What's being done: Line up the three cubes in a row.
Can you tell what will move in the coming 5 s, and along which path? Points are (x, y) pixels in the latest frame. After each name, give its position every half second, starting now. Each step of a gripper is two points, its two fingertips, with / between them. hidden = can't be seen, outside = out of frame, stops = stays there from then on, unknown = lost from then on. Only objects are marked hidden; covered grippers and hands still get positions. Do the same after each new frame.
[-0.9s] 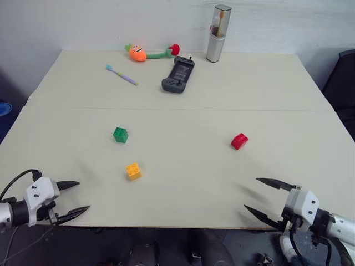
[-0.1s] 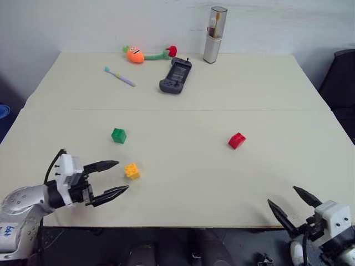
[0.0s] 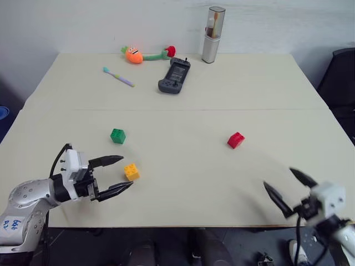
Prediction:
red toy brick: (236, 140) (241, 141) (232, 146) (213, 170) (209, 175) (209, 175) (209, 175) (209, 175) (212, 175) stops
green toy brick: (118, 136) (122, 134) (120, 135) (120, 135) (120, 135) (120, 135) (120, 135) (120, 134) (132, 126) (167, 159) (182, 172)
left gripper: (124, 157)/(134, 182) (139, 150)/(148, 175) (139, 148)/(150, 172) (140, 149)/(151, 173) (110, 153)/(122, 173) (72, 162)/(87, 178) (91, 143)/(110, 150) (111, 129)/(131, 129) (134, 120)/(143, 128) (174, 153)/(177, 165) (189, 167)/(190, 179)
right gripper: (289, 168)/(263, 181) (249, 131)/(231, 143) (235, 139)/(226, 149) (213, 162)/(210, 175) (216, 156)/(213, 183) (237, 155)/(229, 183) (234, 139)/(221, 168) (229, 128)/(214, 157) (232, 133)/(218, 163) (250, 144)/(237, 175) (254, 146)/(240, 176)

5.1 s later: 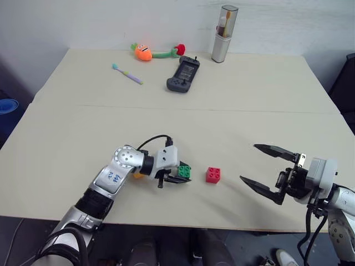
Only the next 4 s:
yellow toy brick: (136, 170) (136, 170) (135, 170) (134, 170) (134, 170) (134, 169) (139, 170) (144, 172) (146, 172)
left gripper: (191, 168)/(191, 180) (187, 156)/(189, 177) (146, 150)/(153, 175) (101, 165)/(109, 184) (124, 163)/(130, 178) (134, 162)/(138, 175) (138, 163)/(140, 179) (142, 165)/(143, 183) (139, 162)/(137, 184)
right gripper: (254, 145)/(240, 176) (250, 143)/(236, 173) (241, 144)/(229, 175) (227, 147)/(219, 180) (225, 152)/(217, 184) (226, 154)/(218, 185) (227, 154)/(219, 185) (229, 154)/(219, 185) (231, 155)/(222, 187)

